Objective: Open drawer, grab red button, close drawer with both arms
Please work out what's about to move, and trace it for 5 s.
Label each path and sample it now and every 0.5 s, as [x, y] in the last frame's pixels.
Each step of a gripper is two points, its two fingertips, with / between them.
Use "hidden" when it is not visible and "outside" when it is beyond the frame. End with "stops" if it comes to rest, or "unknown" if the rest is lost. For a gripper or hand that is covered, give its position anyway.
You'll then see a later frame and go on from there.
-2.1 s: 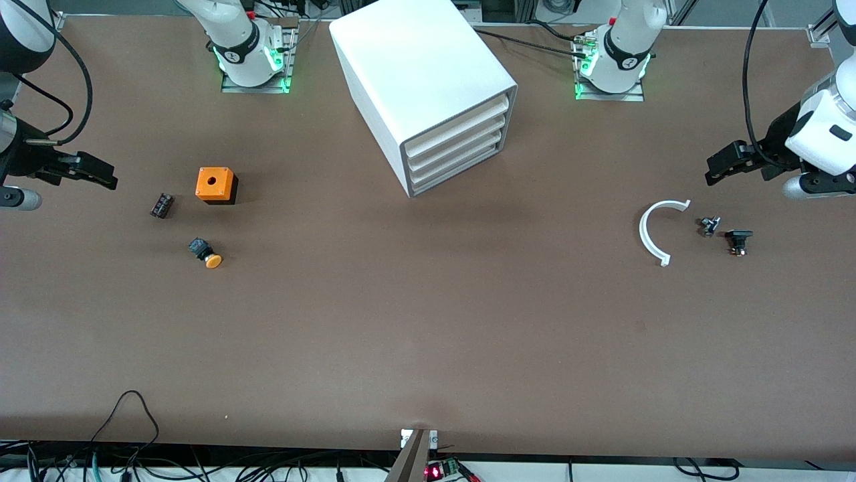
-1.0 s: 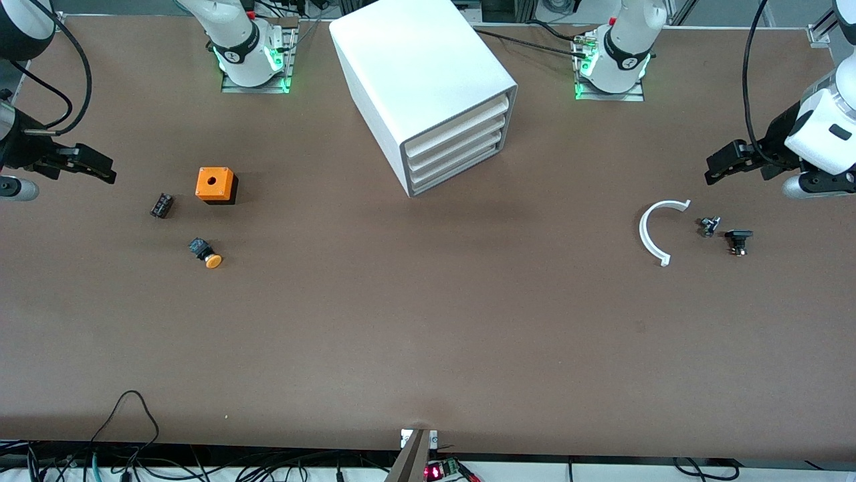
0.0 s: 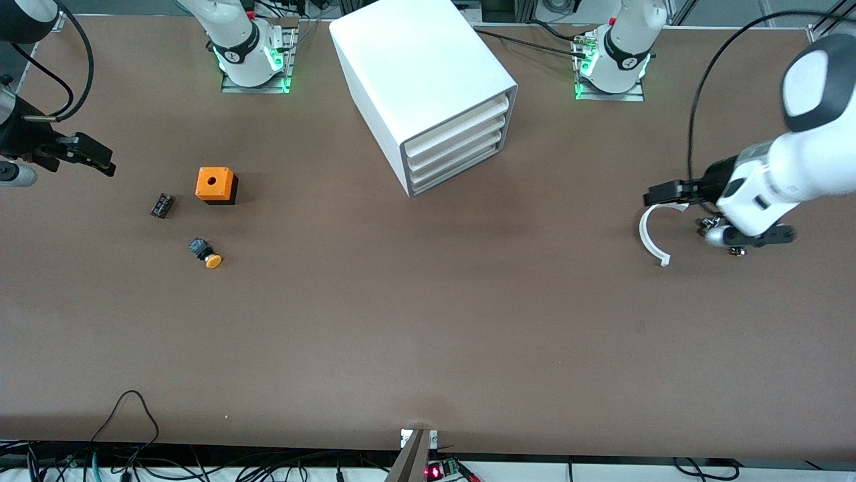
white drawer: [433, 102] [433, 102] [433, 102] [433, 102] [433, 102] [436, 107] [453, 139] [480, 173] stops
red button with black body: hidden hidden hidden hidden hidden hidden [463, 158] [487, 186] stops
robot's left gripper: [645, 200]/[687, 200] [576, 205]/[611, 205] [508, 191]/[532, 195] [470, 152]/[491, 162] [472, 136]/[492, 146] [467, 128]/[481, 135] [480, 154]/[487, 157] [515, 196]/[524, 200] [515, 201]/[536, 211] [533, 229]/[558, 241] [611, 225]/[642, 242]
robot's right gripper: [59, 167]/[111, 172] [59, 168]/[111, 172] [55, 168]/[106, 172] [67, 170]/[117, 173] [110, 184]/[159, 183] [115, 188]/[164, 187] [132, 202]/[181, 198] [170, 225]/[219, 216] [273, 228]/[319, 208] [371, 223]/[401, 187] [418, 220]/[435, 180]

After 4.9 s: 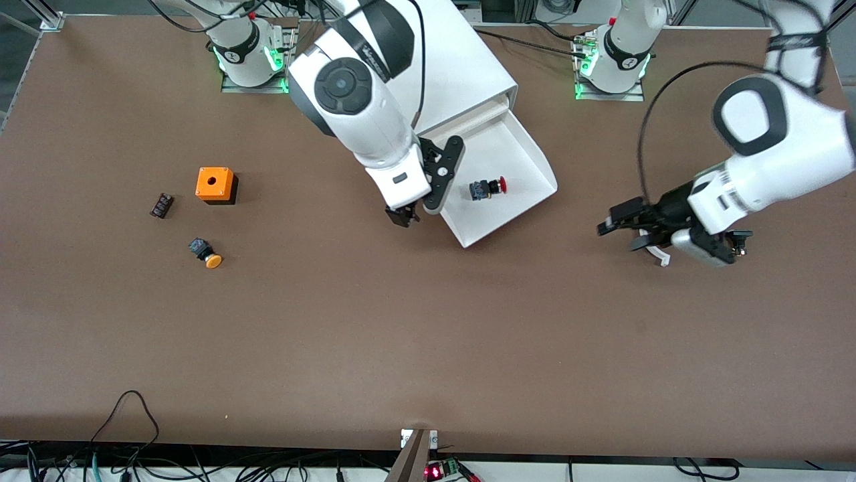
red button with black body: [488, 187] [488, 187] [488, 187] [488, 187] [488, 187] [488, 187] [488, 187] [489, 187] [494, 185] [493, 188] [433, 224]
robot's left gripper: [597, 233]/[626, 247] [698, 179]/[749, 196] [718, 179]/[772, 188] [715, 180]/[770, 189] [715, 180]/[769, 189] [714, 180]/[769, 189] [714, 180]/[769, 189] [714, 180]/[769, 189] [714, 180]/[768, 189] [665, 206]/[715, 209] [563, 228]/[602, 220]
robot's right gripper: [413, 219]/[431, 178] [446, 215]/[455, 177] [465, 220]/[471, 184] [476, 215]/[481, 180] [473, 212]/[477, 177] [472, 206]/[476, 172] [471, 204]/[472, 184] [474, 200]/[474, 185] [479, 198]/[479, 183] [475, 199]/[478, 183] [418, 239]/[429, 224]

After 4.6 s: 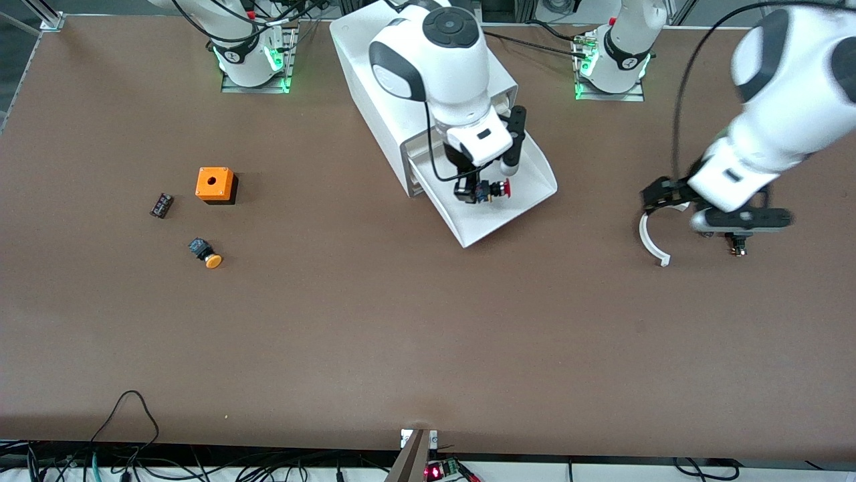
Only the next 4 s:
white drawer: [481, 175] [481, 175] [481, 175] [465, 151] [439, 113] [434, 103] stops
red button with black body: [492, 189] [425, 229] [357, 270] [314, 281] [286, 278] [266, 263] [251, 258] stops
robot's left gripper: [650, 210]/[697, 211] [556, 230]/[593, 221] [522, 235]/[554, 222] [489, 210]/[520, 196] [461, 177]/[493, 166] [456, 162]/[489, 152] [483, 191]/[514, 177] [564, 233]/[601, 222] [665, 199]/[714, 192]
robot's right gripper: [471, 202]/[474, 186] [410, 243]/[423, 229] [328, 271]/[346, 261] [271, 273]/[289, 269] [266, 262]/[283, 260] [251, 248]/[267, 248] [237, 241]/[253, 240] [236, 241]/[252, 240] [212, 242]/[249, 242]

